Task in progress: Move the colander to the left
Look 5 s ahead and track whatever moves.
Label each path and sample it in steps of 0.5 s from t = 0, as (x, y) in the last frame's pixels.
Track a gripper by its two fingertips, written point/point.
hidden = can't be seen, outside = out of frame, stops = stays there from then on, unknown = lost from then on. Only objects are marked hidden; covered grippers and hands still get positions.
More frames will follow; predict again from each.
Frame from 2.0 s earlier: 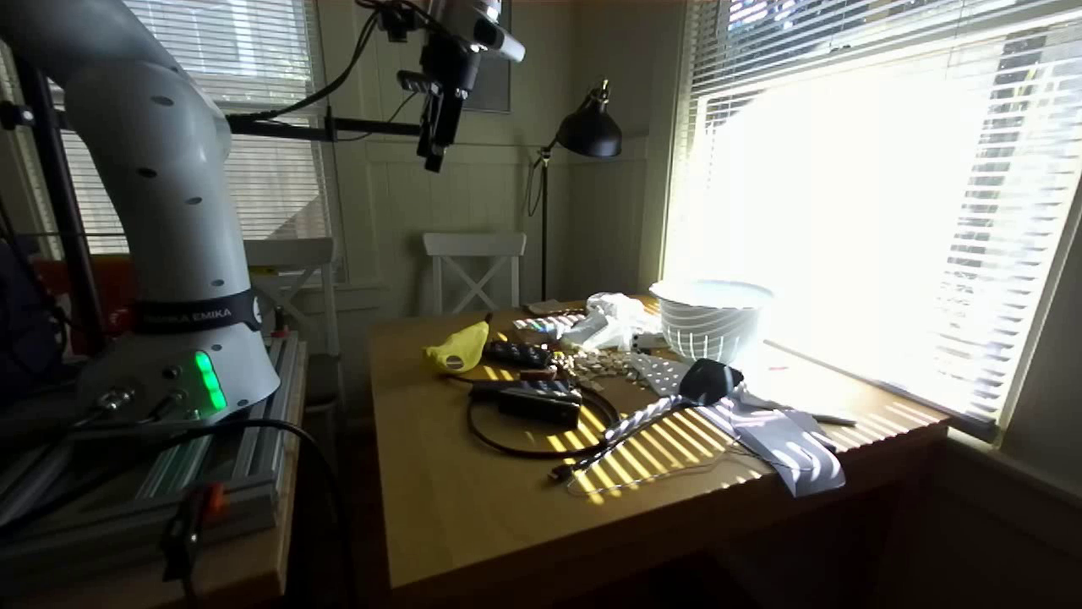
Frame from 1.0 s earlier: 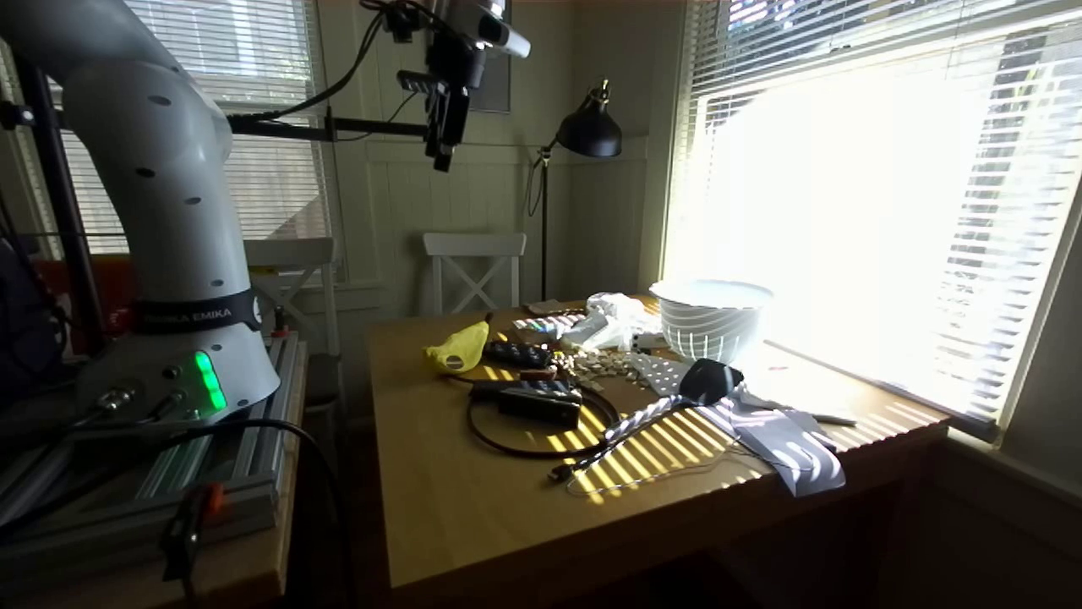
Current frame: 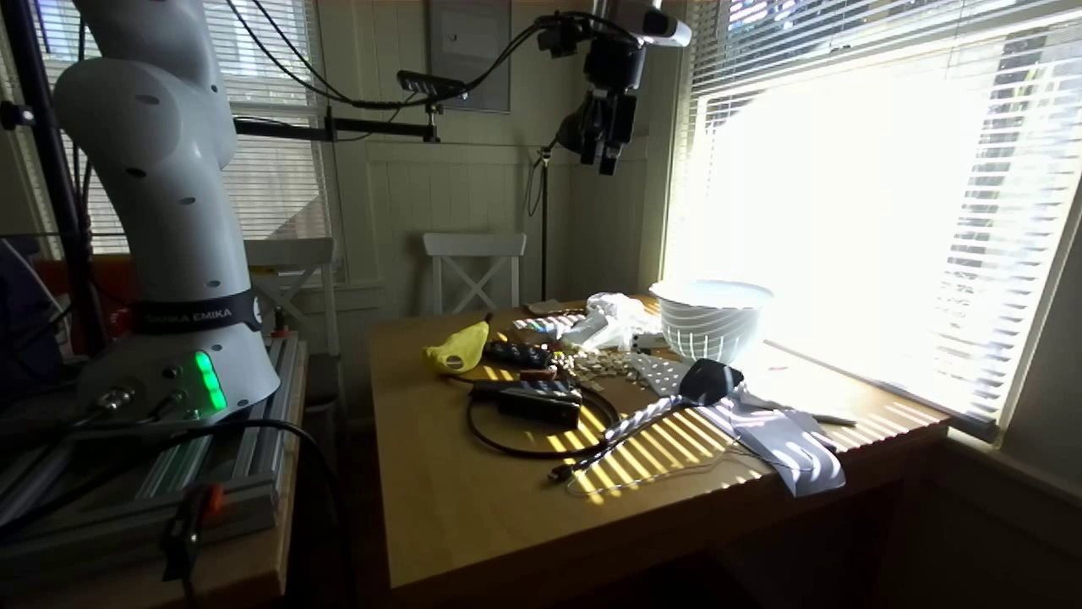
gripper: (605, 175)/(588, 166) (626, 187)/(607, 177) (644, 197)/(633, 186) (686, 246)/(684, 233) (685, 286)/(689, 275) (692, 293)/(699, 281) (709, 315)/(723, 301) (698, 338)/(710, 328) (699, 340)/(704, 336) (707, 324)/(707, 323) (715, 297)/(715, 296)

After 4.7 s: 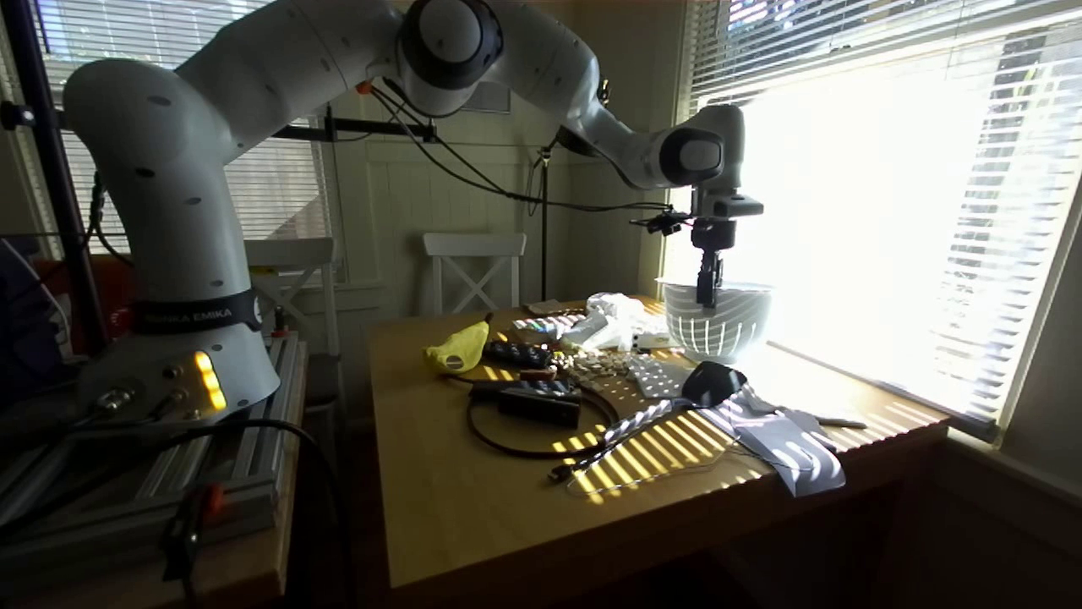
white plastic colander: (717, 320) (702, 296) (680, 303) (640, 309) (605, 330) (554, 345) (539, 348) (562, 311) (584, 274) (600, 245) (590, 254)
gripper: (709, 315)/(710, 315) (715, 291)/(715, 291) (698, 301)/(697, 301) (631, 324)/(632, 323) (557, 345)/(559, 343) (464, 351)/(469, 350) (447, 333)/(452, 333) (534, 280)/(537, 279) (606, 227)/(607, 227) (600, 239)/(600, 239) (602, 250)/(602, 250)

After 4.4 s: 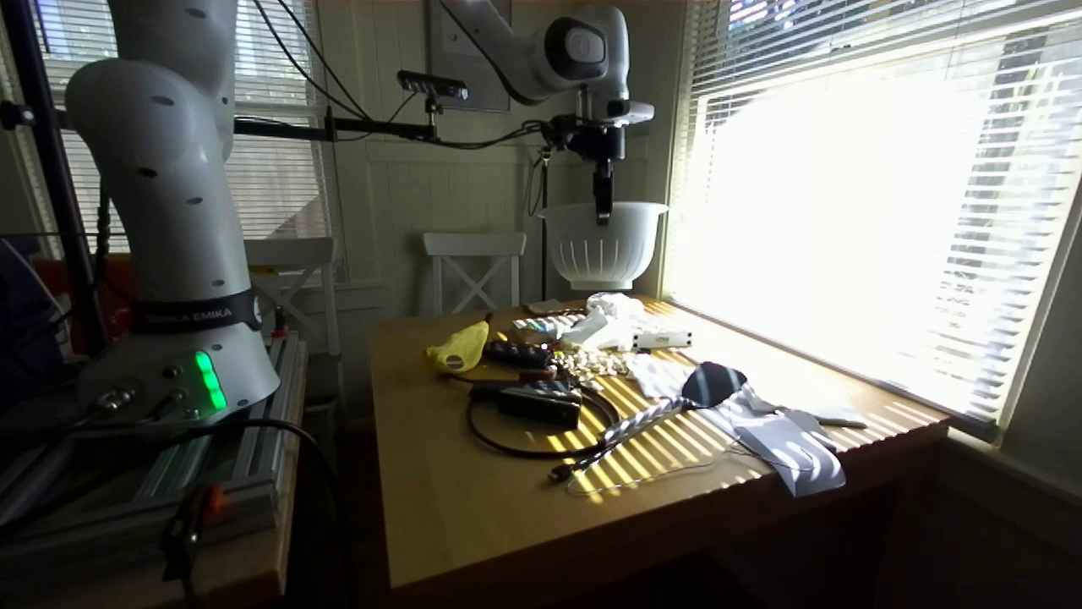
white plastic colander: (602, 244) (592, 253) (582, 262) (571, 271) (556, 278) (552, 282) (549, 288) (549, 287) (550, 284) stops
gripper: (605, 233)/(604, 233) (602, 250)/(602, 250) (605, 251)/(604, 251) (608, 258)/(606, 258) (595, 267)/(593, 267) (592, 270)/(590, 270) stops

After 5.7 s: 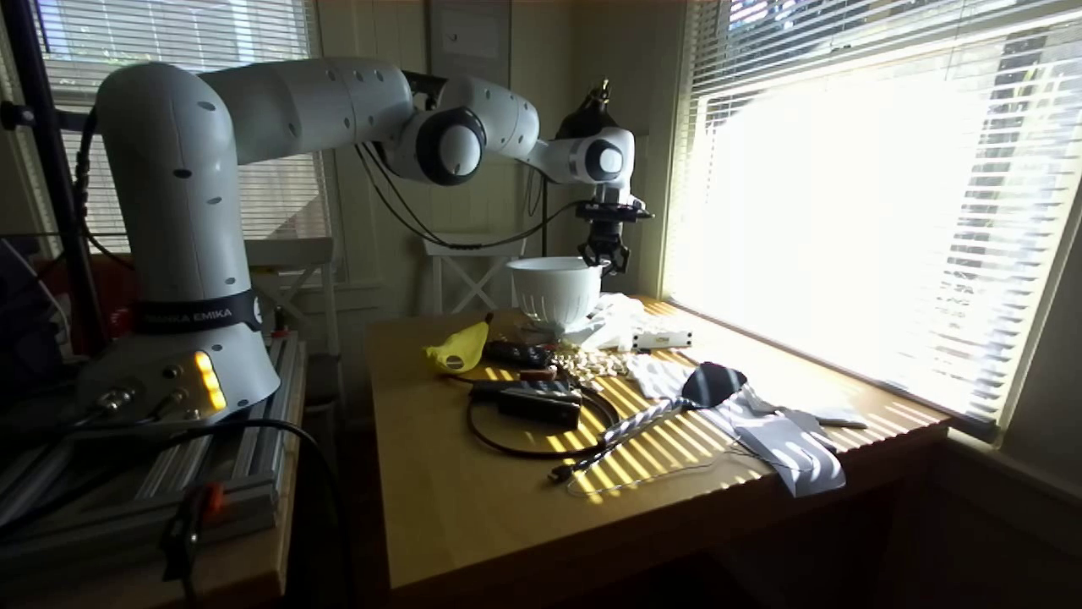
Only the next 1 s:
gripper: (601, 284)/(599, 284) (610, 282)/(594, 282) (631, 250)/(596, 253)

